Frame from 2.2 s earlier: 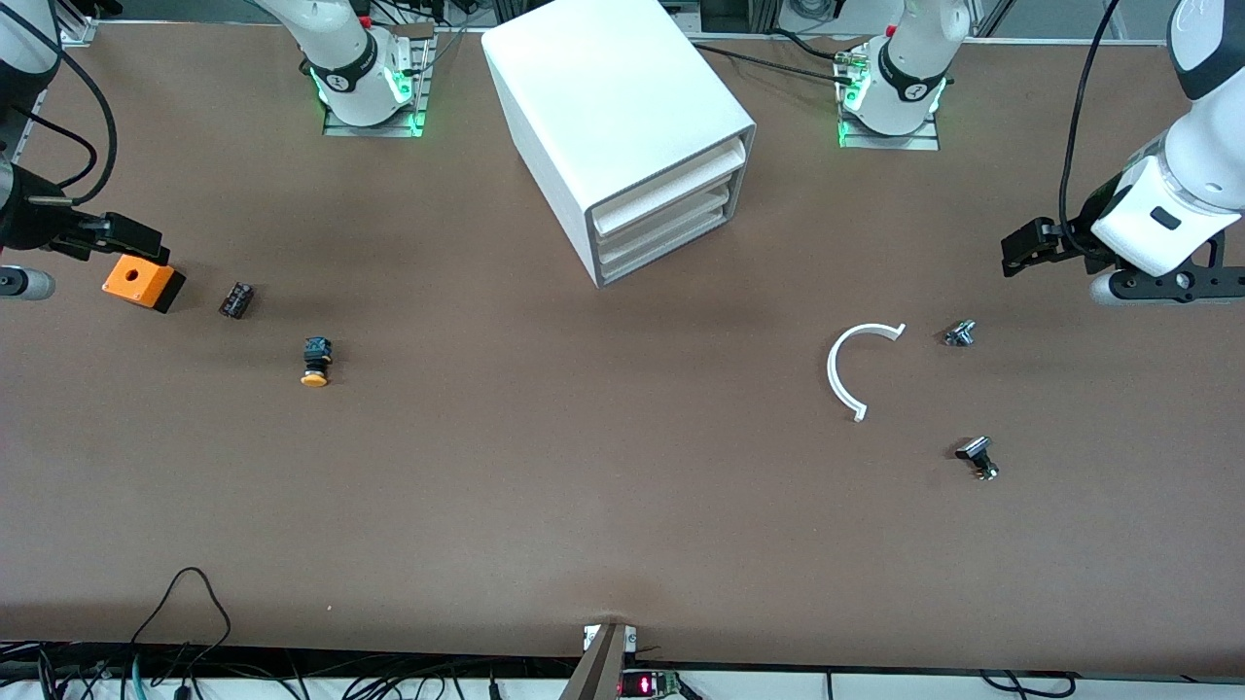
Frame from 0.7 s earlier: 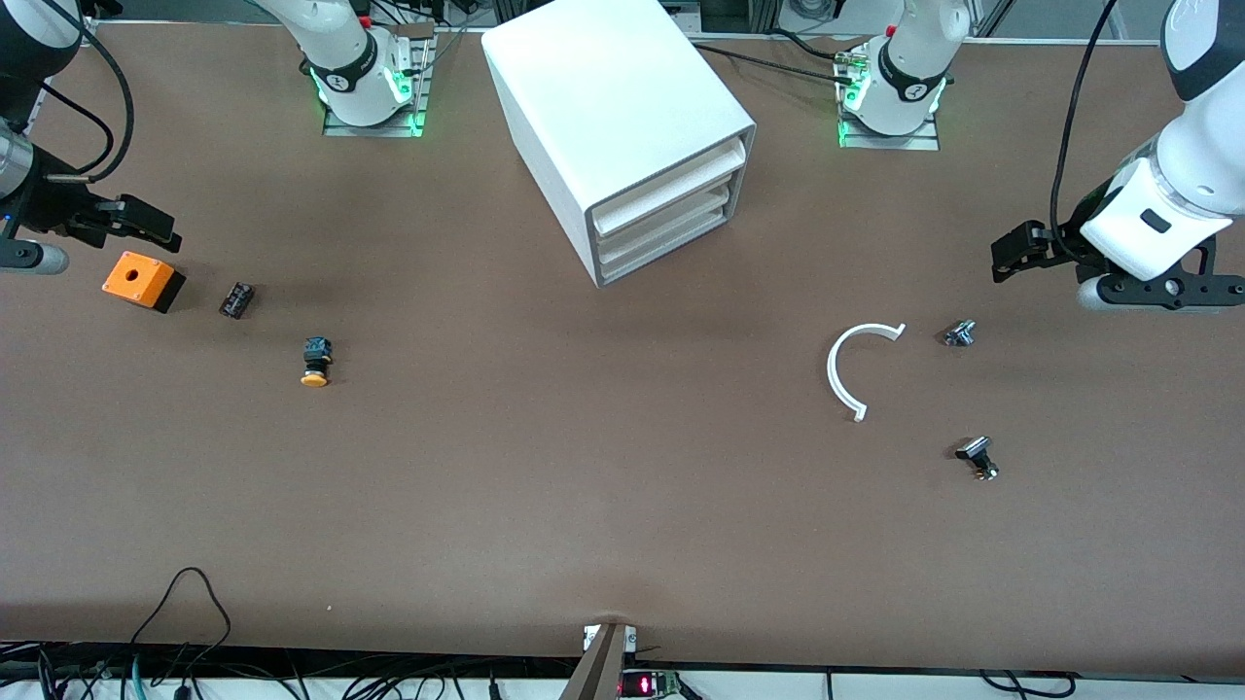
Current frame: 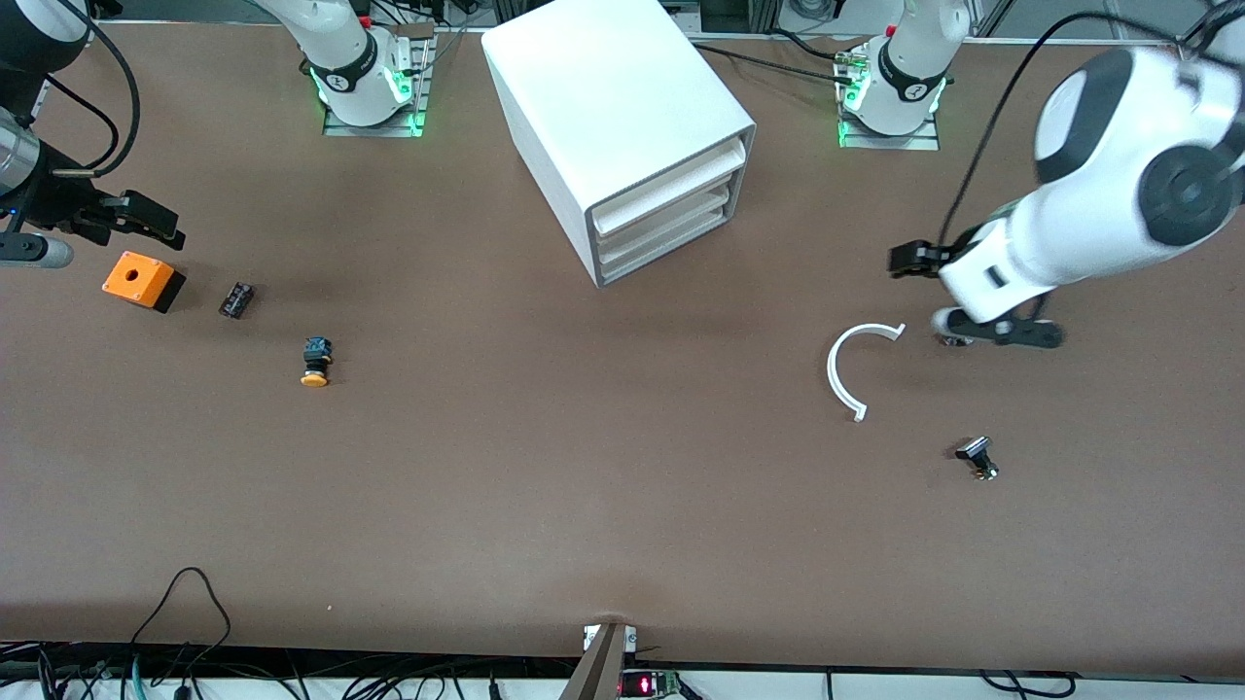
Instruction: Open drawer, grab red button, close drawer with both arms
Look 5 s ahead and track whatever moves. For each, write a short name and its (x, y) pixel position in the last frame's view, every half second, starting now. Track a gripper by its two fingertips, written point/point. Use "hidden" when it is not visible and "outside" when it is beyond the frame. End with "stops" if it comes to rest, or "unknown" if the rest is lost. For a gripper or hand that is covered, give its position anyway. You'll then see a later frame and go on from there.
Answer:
white drawer: (640, 150) (640, 150) (640, 150) (640, 150) (640, 150) (652, 171) (679, 216) (694, 240) stops
red push button: hidden hidden hidden hidden hidden (656, 206) (675, 233) (689, 255) stops
robot's left gripper: (897, 270)/(963, 280) (764, 260)/(806, 268) (698, 217)/(732, 227) (673, 197)/(707, 209) (670, 195)/(694, 203) (679, 203)/(691, 208) (736, 270)/(746, 274) (751, 290)/(774, 298) (826, 344)/(858, 354) (926, 322)/(976, 342) (1021, 278)/(1094, 294)
robot's right gripper: (109, 239)/(178, 243) (155, 243)/(226, 240) (262, 247)/(334, 229) (285, 281)/(357, 249) (339, 306)/(403, 261) (463, 328)/(515, 273) (474, 360)/(526, 304) (586, 314)/(620, 256) (655, 296)/(669, 241) (668, 297)/(675, 244) (671, 296)/(675, 245)

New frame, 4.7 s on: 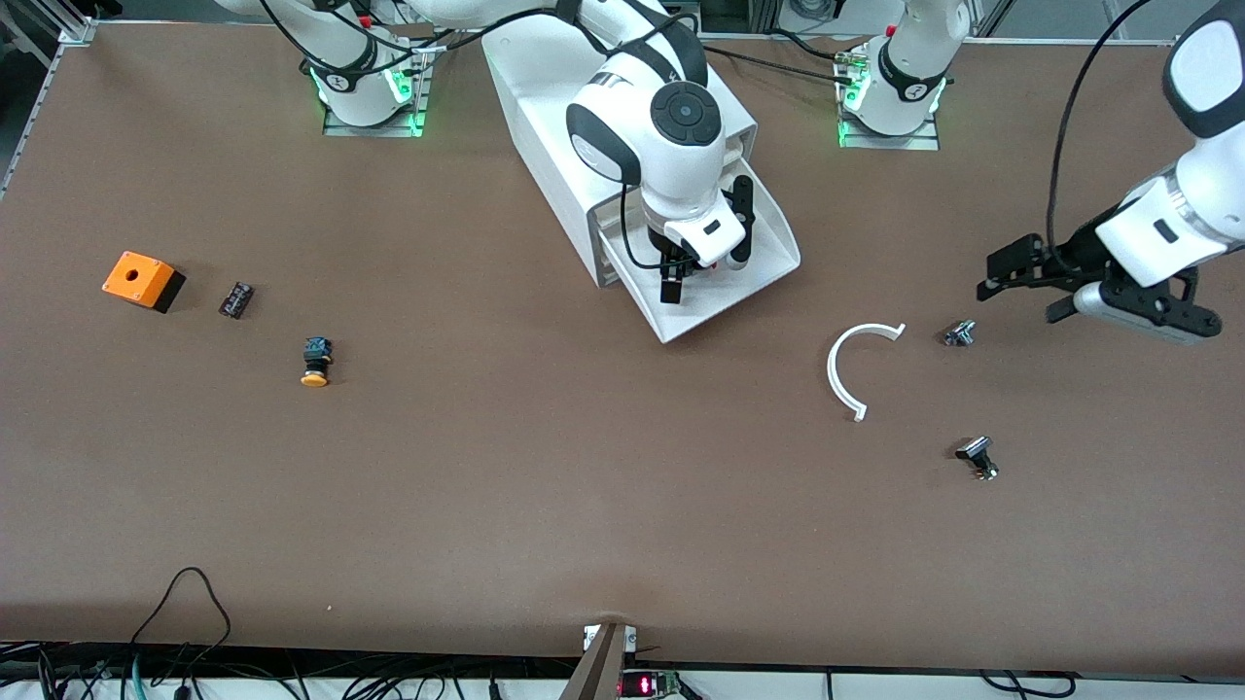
white drawer: (696, 245) (696, 245) (696, 245) (696, 245) (696, 245) (696, 245) (696, 245) (696, 245) (663, 191) (645, 159) (640, 150)
red push button: (691, 261) (692, 261) (694, 263) (698, 264) (711, 261) (665, 288) (458, 372) (327, 397) (350, 374) (379, 366) (391, 366)
robot's left gripper: (978, 297)/(1041, 317) (1034, 277)/(1112, 288) (1035, 277)/(1113, 288) (1036, 279)/(1113, 289) (1033, 282)/(1110, 293) (993, 305)/(1065, 310) (815, 364)/(871, 357) (752, 346)/(800, 331) (685, 282)/(733, 270) (651, 235)/(698, 222) (675, 263)/(720, 246)
robot's right gripper: (669, 298)/(674, 245) (673, 295)/(675, 245) (676, 294)/(674, 256) (679, 287)/(677, 264) (691, 282)/(691, 261) (631, 302)/(644, 280) (427, 386)/(456, 370) (302, 377)/(330, 376) (337, 355)/(360, 358) (359, 351)/(385, 354) (332, 359)/(386, 365)

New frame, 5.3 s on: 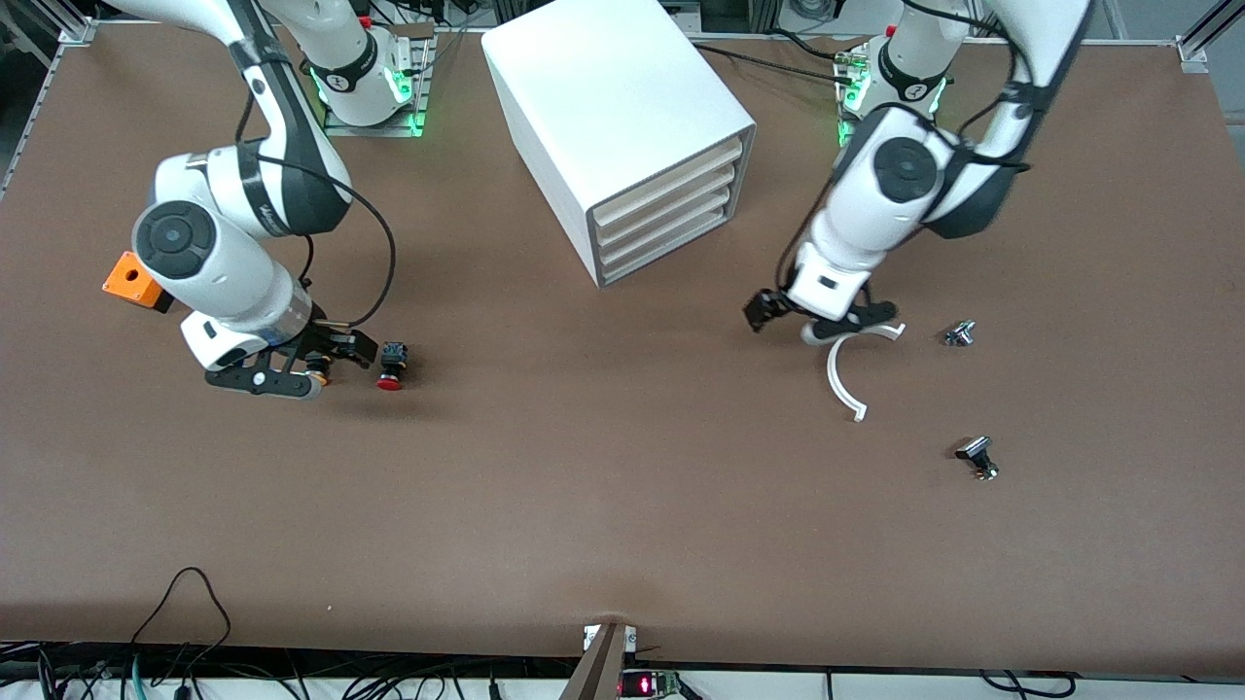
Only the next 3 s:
robot's left gripper: (753, 325)/(803, 312) (903, 314)/(970, 307) (984, 265)/(1059, 260) (980, 256)/(1055, 251) stops
robot's right gripper: (305, 355)/(363, 364) (228, 364)/(291, 381) (81, 311)/(148, 333) (72, 283)/(142, 301) (83, 249)/(156, 259) (94, 234)/(166, 240) (95, 225)/(168, 230)

